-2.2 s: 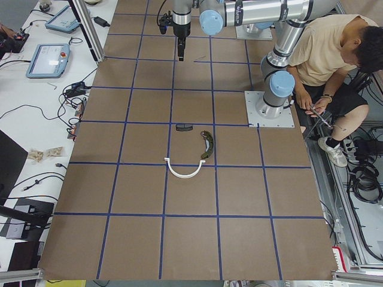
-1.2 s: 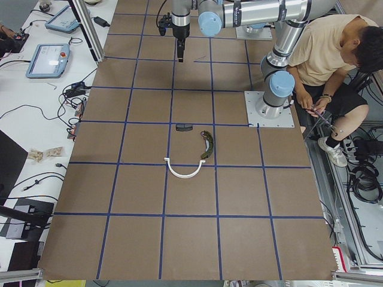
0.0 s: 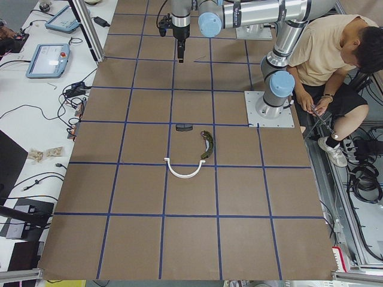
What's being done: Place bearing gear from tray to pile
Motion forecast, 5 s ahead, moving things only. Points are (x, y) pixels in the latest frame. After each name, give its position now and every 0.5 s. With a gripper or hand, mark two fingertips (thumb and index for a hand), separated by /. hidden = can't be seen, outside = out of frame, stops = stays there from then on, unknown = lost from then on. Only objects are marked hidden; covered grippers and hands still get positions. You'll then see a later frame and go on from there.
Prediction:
robot's left gripper: (181, 63)/(182, 51) (181, 63)/(182, 52) (181, 64)/(183, 52) (182, 64)/(183, 52) (181, 64)/(183, 52) (181, 64)/(183, 52) (181, 63)/(183, 51) (181, 63)/(183, 51) (181, 64)/(183, 53) (184, 64)/(185, 53) (189, 63)/(192, 53)
robot's right gripper: outside outside outside outside (180, 1)/outside (183, 23)/(183, 21) (190, 48)/(190, 46) (189, 55)/(190, 52) (177, 34)/(178, 26) (174, 7)/outside outside

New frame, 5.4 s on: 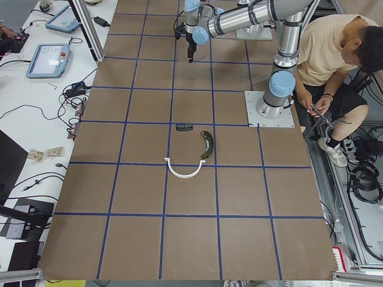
small black bearing gear: (190, 60) (190, 60) (189, 62) (188, 65) (182, 63) (177, 61) (171, 72) (165, 97) (167, 116) (176, 133) (180, 136)
small black bearing gear: hidden hidden hidden hidden hidden hidden hidden (177, 16) (180, 31) (187, 56) (188, 60)
hand on the right: (317, 107)/(311, 113) (317, 106)/(311, 112) (317, 106)/(311, 112) (317, 106)/(312, 113) (316, 107)/(312, 113) (316, 107)/(311, 113) (316, 108)/(312, 114) (317, 108)/(313, 115) (318, 109)/(315, 116) (320, 111)/(319, 117) (320, 111)/(320, 118)
robot's left gripper: (191, 62)/(194, 53) (188, 65)/(191, 56) (187, 66)/(191, 58) (188, 67)/(191, 59) (189, 65)/(190, 62) (183, 61)/(184, 59) (166, 70)/(167, 67) (161, 98)/(162, 95) (171, 123)/(171, 119) (179, 134)/(179, 131) (183, 138)/(184, 134)
robot's right gripper: outside outside outside outside outside outside outside (177, 7)/(176, 6) (181, 34)/(180, 33) (188, 59)/(188, 57) (184, 59)/(184, 53)

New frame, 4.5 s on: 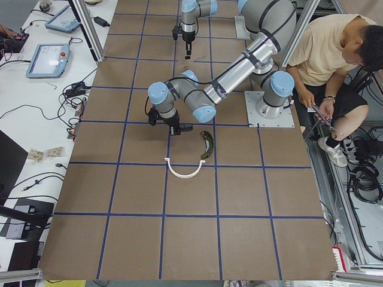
small black bearing gear: (177, 134) (181, 136) (185, 138) stops
hand on the left: (314, 103)/(311, 108) (314, 103)/(311, 108) (314, 103)/(311, 108) (315, 102)/(311, 107) (314, 102)/(311, 106) (314, 102)/(311, 106) (313, 101)/(311, 105) (315, 101)/(312, 106) (317, 113)/(315, 118) (320, 116)/(319, 121) (324, 100)/(326, 106)
robot's left gripper: (179, 135)/(179, 131) (184, 138)/(184, 134) (187, 139)/(187, 135) (186, 143)/(186, 131) (170, 113)/(172, 100) (173, 77)/(174, 66) (182, 65)/(183, 55) (186, 65)/(187, 54) (189, 67)/(191, 58) (191, 66)/(191, 61) (189, 64)/(189, 61)
robot's right gripper: (188, 60)/(188, 58) (183, 58)/(183, 52) (175, 32)/(173, 24) (174, 10)/(171, 1) outside outside outside stops

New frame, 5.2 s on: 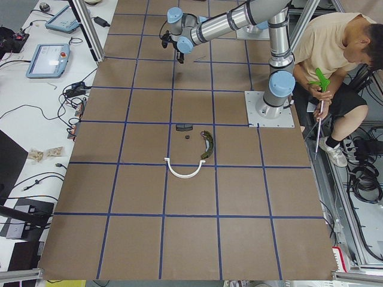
small black bearing gear: (181, 62) (178, 87) (175, 111) (177, 130) (183, 142) (185, 143) (185, 144) (187, 142) stops
hand on the left: (327, 93)/(329, 99) (329, 84)/(332, 89) (332, 75)/(334, 79) (330, 72)/(333, 76) (326, 75)/(328, 80) (317, 79)/(320, 83) (309, 82)/(312, 87) (303, 83)/(306, 88) stops
hand on the right: (317, 112)/(317, 119) (316, 112)/(316, 119) (316, 111)/(315, 119) (313, 111)/(313, 119) (310, 112)/(309, 119) (309, 114)/(307, 120) (308, 115)/(306, 121) (306, 117)/(304, 123) stops
robot's left gripper: (183, 64)/(183, 61) (169, 78)/(170, 75) (174, 111)/(174, 107) (184, 136)/(185, 132) (188, 141)/(189, 137) (189, 142)/(190, 138) (188, 145)/(190, 135) (185, 145)/(188, 130) (177, 131)/(180, 117) (176, 97)/(178, 84) (181, 64)/(185, 52)

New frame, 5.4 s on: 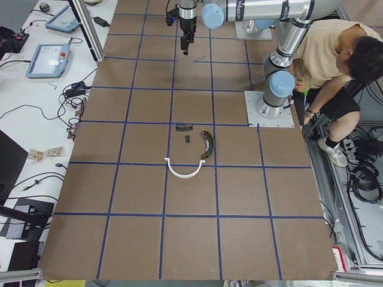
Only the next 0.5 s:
hand on the left: (302, 83)/(305, 87) (309, 75)/(312, 80)

